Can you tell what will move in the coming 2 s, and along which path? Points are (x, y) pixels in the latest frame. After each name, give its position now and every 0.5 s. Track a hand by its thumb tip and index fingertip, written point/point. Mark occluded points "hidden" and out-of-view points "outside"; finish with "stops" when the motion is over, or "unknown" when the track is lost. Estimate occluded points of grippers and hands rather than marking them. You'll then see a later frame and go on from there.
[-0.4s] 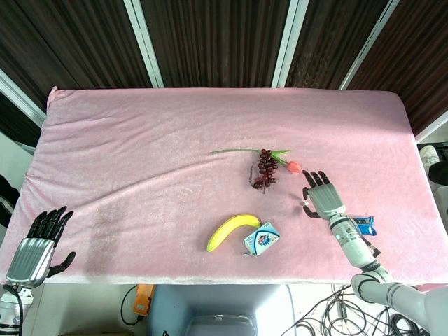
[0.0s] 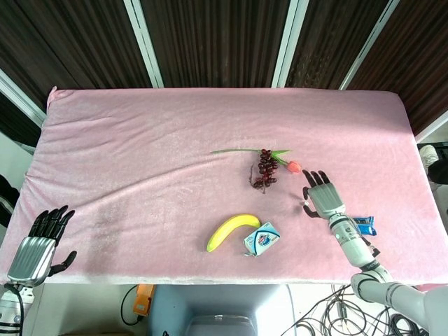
small white die: (306, 203) (306, 204) (302, 201) (290, 220) (292, 235)
right robot hand: (305, 207)/(306, 198) (305, 207)/(306, 200) (300, 204)/(303, 197) (306, 203)/(310, 164) (344, 228)/(353, 178)

